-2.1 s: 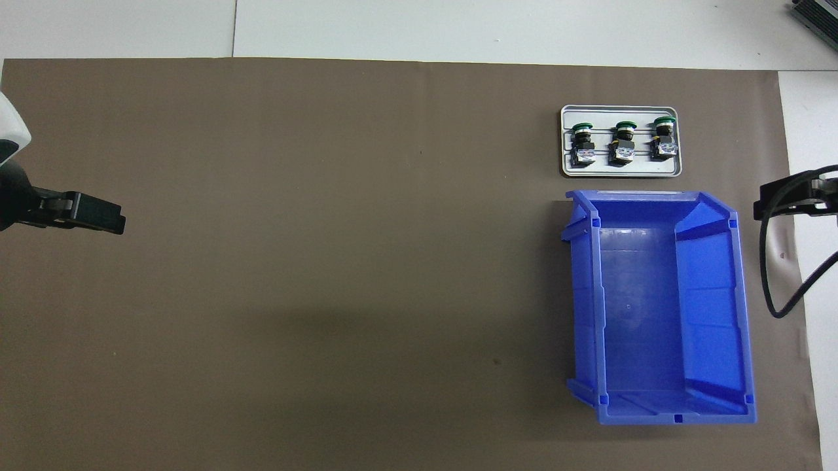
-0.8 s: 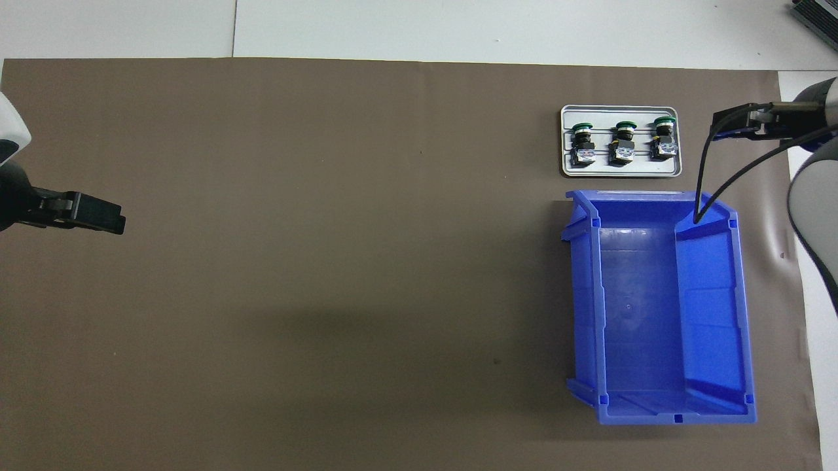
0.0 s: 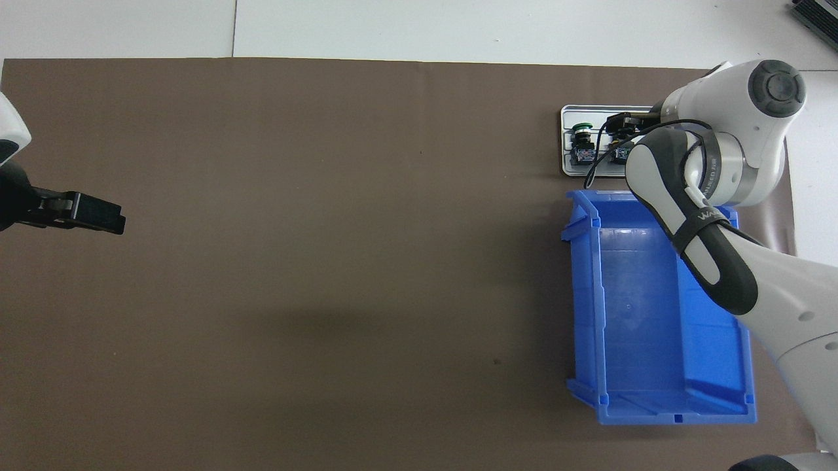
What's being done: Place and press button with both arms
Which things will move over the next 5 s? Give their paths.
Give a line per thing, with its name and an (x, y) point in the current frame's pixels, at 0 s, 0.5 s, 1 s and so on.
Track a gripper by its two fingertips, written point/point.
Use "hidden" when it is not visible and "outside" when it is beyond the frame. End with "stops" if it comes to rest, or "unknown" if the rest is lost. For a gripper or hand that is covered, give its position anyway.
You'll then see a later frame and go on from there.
green push button: (623, 143) (623, 143) (623, 143) (631, 131) (623, 116) (505, 135) hidden (341, 240) (328, 254) stops
robot's right gripper: (657, 133)/(612, 130) (650, 142)/(608, 139) (639, 148)/(611, 146) (633, 142)/(614, 142) (648, 117)/(628, 105) (501, 155)/(493, 131) (374, 228)/(372, 206) (328, 247)/(327, 226) (323, 263)/(321, 244) (323, 272)/(314, 226) (395, 212)/(374, 161)

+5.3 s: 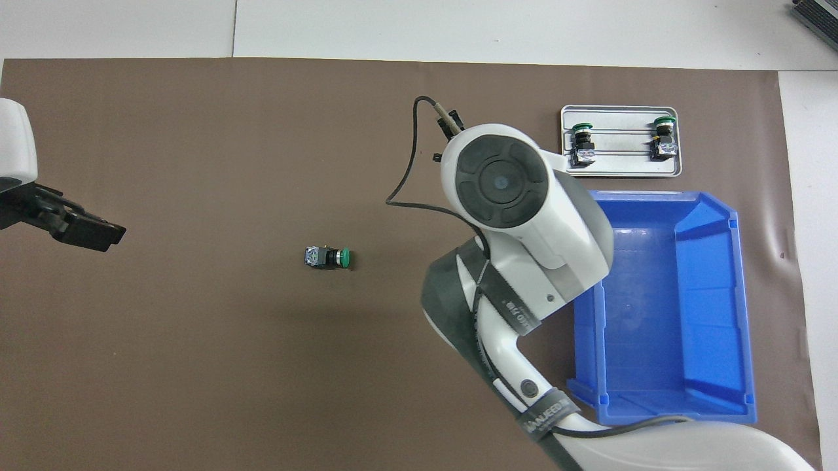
green push button: (327, 258) (327, 258) (327, 258) (327, 258) hidden hidden hidden hidden hidden (302, 205) (316, 208)
robot's left gripper: (115, 233)/(55, 199) (156, 242)/(126, 192) (249, 256)/(239, 204) (302, 255)/(297, 208) (343, 272)/(338, 228) (348, 278)/(344, 236) (347, 276)/(343, 243) (346, 259)/(344, 240) (330, 231)/(327, 211) (307, 217)/(300, 198) (331, 216)/(323, 199)
robot's right gripper: (491, 182)/(460, 133) (660, 143)/(610, 105) (800, 168)/(727, 154) (834, 203)/(753, 193) (814, 213)/(737, 203) (806, 213)/(729, 204) stops

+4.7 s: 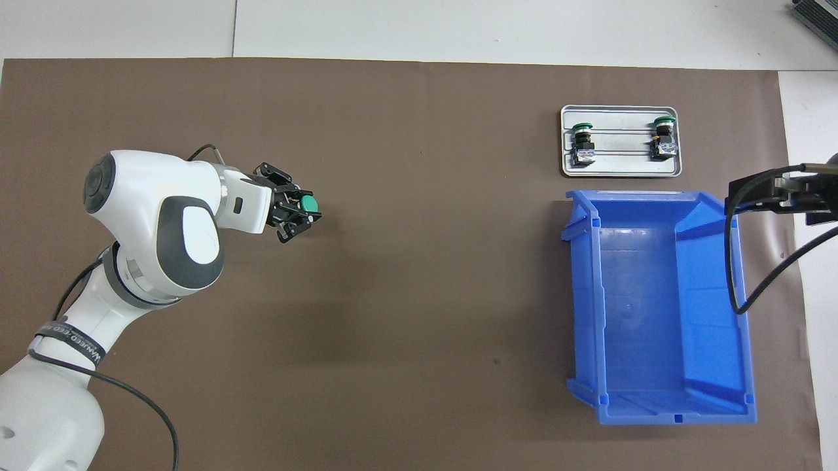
green push button: (302, 205) (323, 209) (337, 225) (336, 237) (333, 256) (327, 258) stops
robot's left gripper: (315, 213)/(307, 195) (336, 215)/(327, 197) (347, 226)/(337, 208) (338, 234)/(330, 216) (342, 260)/(334, 241) (335, 261)/(327, 242) (334, 270)/(320, 235) (304, 274)/(291, 239) (257, 268)/(244, 233) (215, 245)/(203, 215) (193, 229)/(184, 216)

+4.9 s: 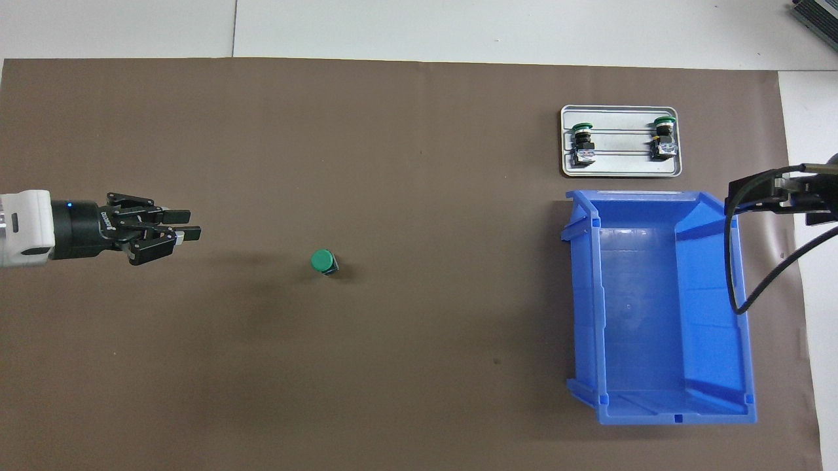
robot's left gripper: (196, 231)/(186, 215) (196, 216)/(195, 216) (236, 235)/(236, 235) (276, 251)/(275, 251) (312, 249)/(311, 249) (325, 257)/(325, 257) (320, 251)/(317, 250) (279, 239)/(232, 233) (197, 232)/(138, 226) (128, 206)/(57, 198) (113, 214)/(44, 206)

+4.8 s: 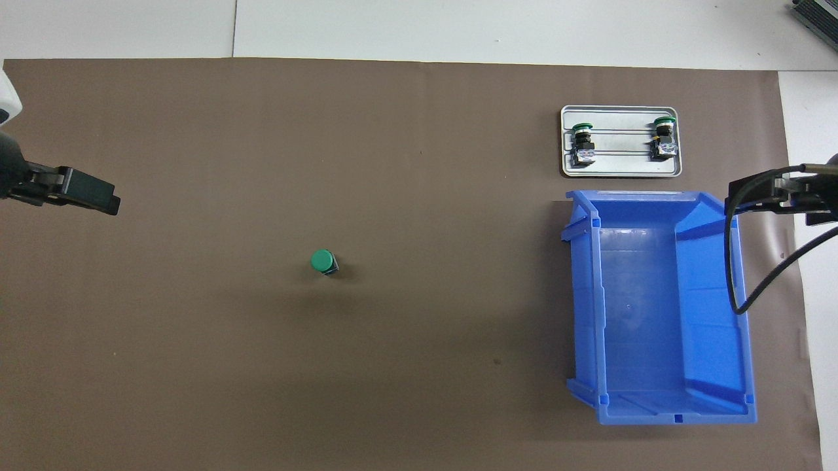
robot's left gripper: (110, 205)/(39, 197) (109, 225)/(38, 216) (104, 223)/(32, 214) stops
robot's right gripper: (807, 215)/(730, 206) (807, 215)/(730, 206) (807, 215)/(730, 206) (807, 215)/(730, 206) (808, 212)/(731, 203) (694, 188)/(622, 182) (435, 223)/(374, 223) (354, 249)/(302, 265) (346, 246)/(301, 266) (346, 248)/(304, 268) (335, 251)/(316, 261)

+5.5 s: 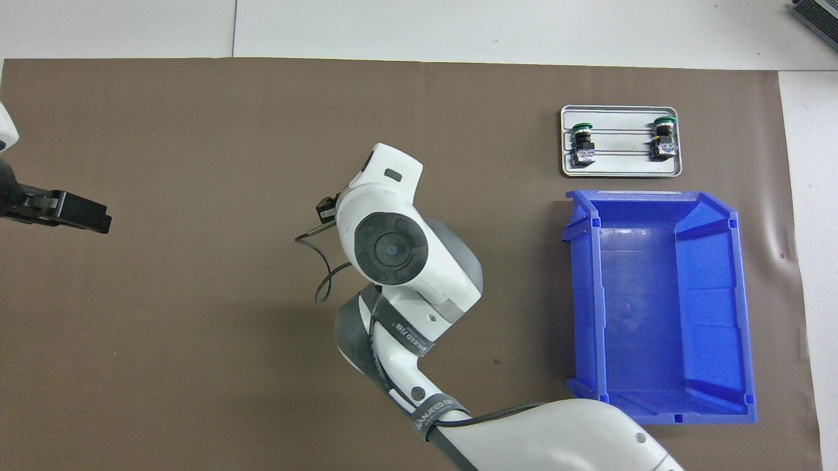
green push button: hidden hidden (663, 130) hidden hidden hidden hidden (638, 258) stops
robot's right gripper: (365, 190)/(346, 196) (538, 113)/(516, 119) (684, 166)/(663, 171) (651, 230)/(633, 233) (646, 248)/(628, 251) (678, 226)/(628, 228) (750, 198)/(689, 194) (835, 233)/(759, 220) (834, 233)/(757, 220) (830, 231)/(750, 224) outside/(765, 223)

